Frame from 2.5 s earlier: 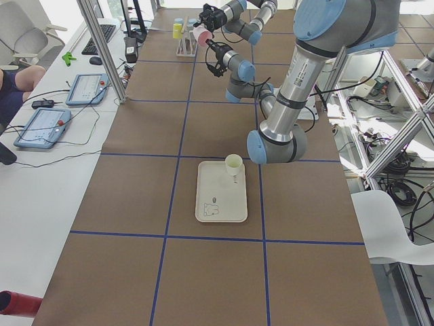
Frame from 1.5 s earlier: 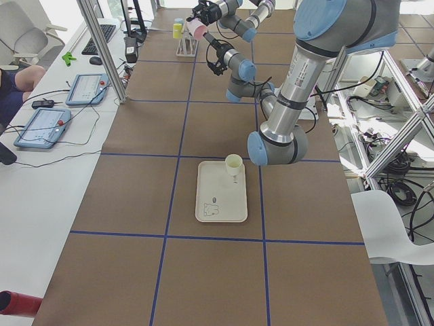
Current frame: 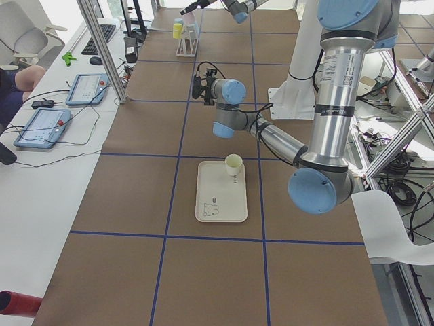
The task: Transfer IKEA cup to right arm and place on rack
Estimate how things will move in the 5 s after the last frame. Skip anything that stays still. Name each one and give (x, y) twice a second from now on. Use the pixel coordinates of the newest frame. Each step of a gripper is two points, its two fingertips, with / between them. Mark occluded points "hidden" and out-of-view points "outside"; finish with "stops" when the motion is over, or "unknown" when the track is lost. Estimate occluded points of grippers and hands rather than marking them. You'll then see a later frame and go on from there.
pink cup: (189, 18) (189, 21) (189, 24) (190, 26) (190, 30) (191, 34) stops
robot's left gripper: (204, 95)/(205, 75) (204, 113)/(208, 93) (204, 114)/(208, 94) (204, 114)/(208, 94) (204, 114)/(208, 94) (204, 114)/(208, 94) (203, 116)/(207, 96) (197, 131)/(201, 112) (195, 151)/(202, 134) (201, 170)/(210, 154) (210, 178)/(219, 162)
robot's right gripper: (180, 13)/(183, 12) (181, 18)/(184, 13) (182, 21)/(185, 16) (183, 24)/(185, 19) (183, 26)/(186, 21) (184, 28)/(187, 22) (185, 27)/(188, 21) (189, 25)/(191, 20) (193, 29)/(194, 26) (192, 29)/(194, 31) (190, 27)/(194, 33)

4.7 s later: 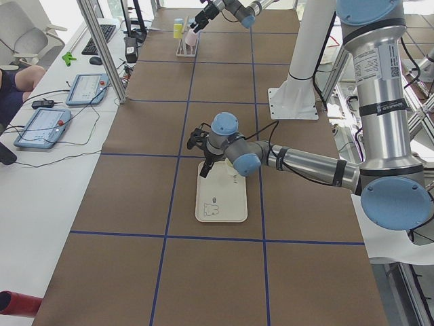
cream cup: (233, 165) (233, 165) (233, 165) (233, 165) (229, 159) (224, 151) (208, 137) (180, 114) (179, 89) (179, 63) (184, 53)
robot's left gripper: (204, 174)/(213, 158) (213, 178)/(222, 162) (221, 177)/(230, 161) (226, 176)/(234, 163) (229, 174)/(232, 169) (230, 158)/(230, 158) (203, 143)/(203, 142) (180, 115)/(180, 115) (175, 94)/(175, 93) (182, 68)/(181, 68) (188, 56)/(188, 56)
robot's right gripper: (191, 28)/(194, 32) (191, 27)/(194, 33) (191, 27)/(194, 34) (191, 27)/(195, 34) (192, 28)/(195, 35) (192, 27)/(195, 34) (194, 29)/(197, 36) (198, 33)/(201, 42) (197, 32)/(200, 44) (196, 31)/(199, 44) (196, 28)/(199, 43)

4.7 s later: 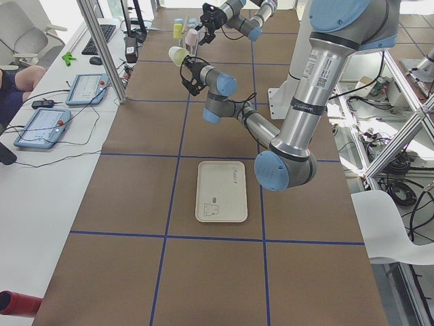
cream cup: (178, 56) (186, 51) (194, 47) (198, 44) (201, 43) (204, 42) (204, 41) (204, 40) (203, 38) (197, 32) (190, 26)
robot's left gripper: (184, 63)/(184, 63) (192, 55)/(191, 55) (201, 52)/(201, 51) (204, 50)/(204, 50) (206, 49)/(206, 48) (209, 47)/(209, 46) (209, 46)/(209, 45) (209, 45)/(209, 45) (210, 45)/(210, 44) (214, 48)/(207, 41) (215, 52)/(207, 42)
robot's right gripper: (196, 30)/(199, 44) (196, 27)/(199, 42) (196, 28)/(199, 44) (197, 32)/(200, 47) (198, 33)/(201, 48) (197, 32)/(200, 47) (197, 32)/(200, 47) (196, 32)/(199, 47) (196, 35)/(198, 46) (194, 33)/(196, 44) (185, 23)/(187, 33)

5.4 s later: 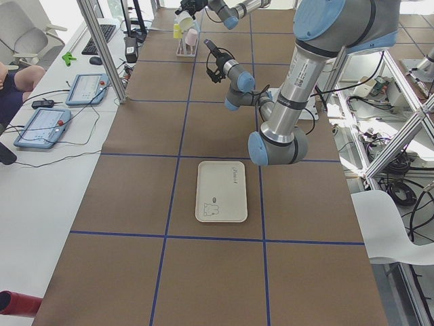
cream cup: (185, 22) (177, 19) (171, 17) (171, 18) (170, 20) (173, 23) (175, 26) (176, 30) (177, 35) stops
robot's left gripper: (212, 52)/(205, 41) (203, 65)/(197, 49) (199, 88)/(196, 70) (200, 89)/(198, 71) (202, 91)/(199, 73) (202, 92)/(199, 74) (202, 92)/(200, 74) (202, 92)/(200, 74) (203, 91)/(200, 73) (190, 95)/(189, 75) (172, 114)/(177, 95)
robot's right gripper: (174, 13)/(176, 22) (167, 14)/(169, 16) (163, 17)/(166, 14) (163, 21)/(164, 16) (165, 22)/(166, 17) (168, 27)/(169, 22) (170, 28)/(171, 23) (170, 29)/(171, 23) (171, 29)/(172, 22) (173, 16)/(173, 10) (183, 0)/outside

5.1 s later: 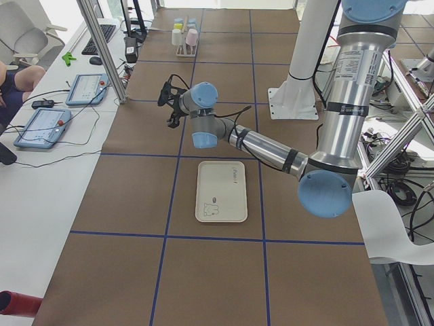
robot's left gripper: (170, 120)/(176, 101) (157, 159)/(171, 142) (150, 193)/(167, 177) (151, 209)/(167, 191) (152, 222)/(166, 202) (167, 222)/(181, 202) (186, 235)/(196, 213) (186, 229)/(196, 207) (183, 231)/(192, 208) stops
robot's right gripper: outside outside (209, 1)/outside (214, 3)/outside (217, 4)/outside (219, 5)/outside (220, 5)/(220, 0) (220, 6)/(220, 1) (219, 6)/(220, 2) (219, 2)/outside (219, 3)/outside

